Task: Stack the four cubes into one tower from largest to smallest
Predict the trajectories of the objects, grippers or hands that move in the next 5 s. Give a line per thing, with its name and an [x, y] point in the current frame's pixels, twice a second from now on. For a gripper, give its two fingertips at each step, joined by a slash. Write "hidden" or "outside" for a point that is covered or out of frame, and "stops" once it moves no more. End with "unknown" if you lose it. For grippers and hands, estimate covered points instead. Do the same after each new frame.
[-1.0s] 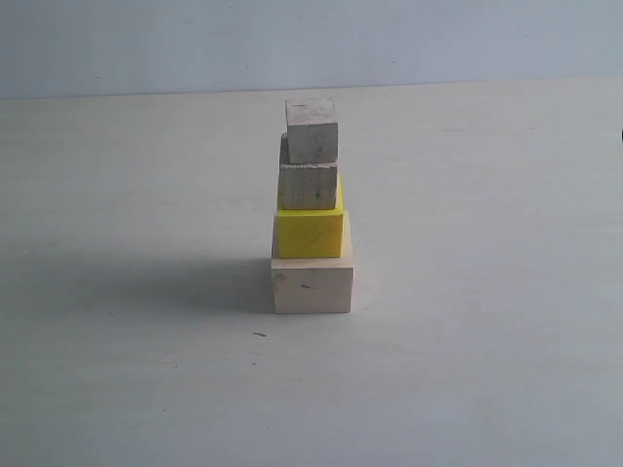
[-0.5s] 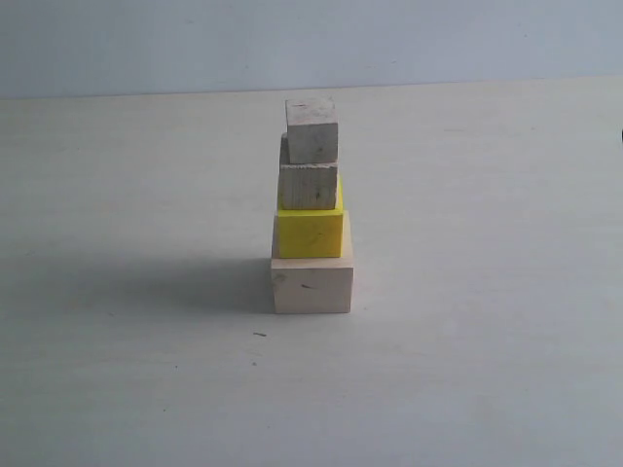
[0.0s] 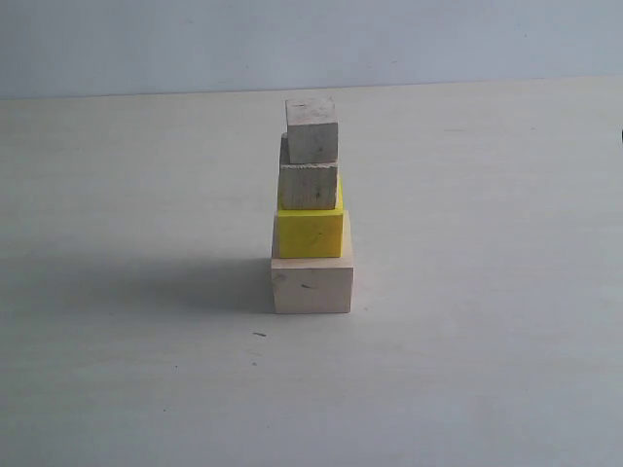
robot's right gripper: [615, 146]/[615, 146] [615, 146]/[615, 146] [615, 146]/[615, 146] outside outside outside outside outside outside outside outside

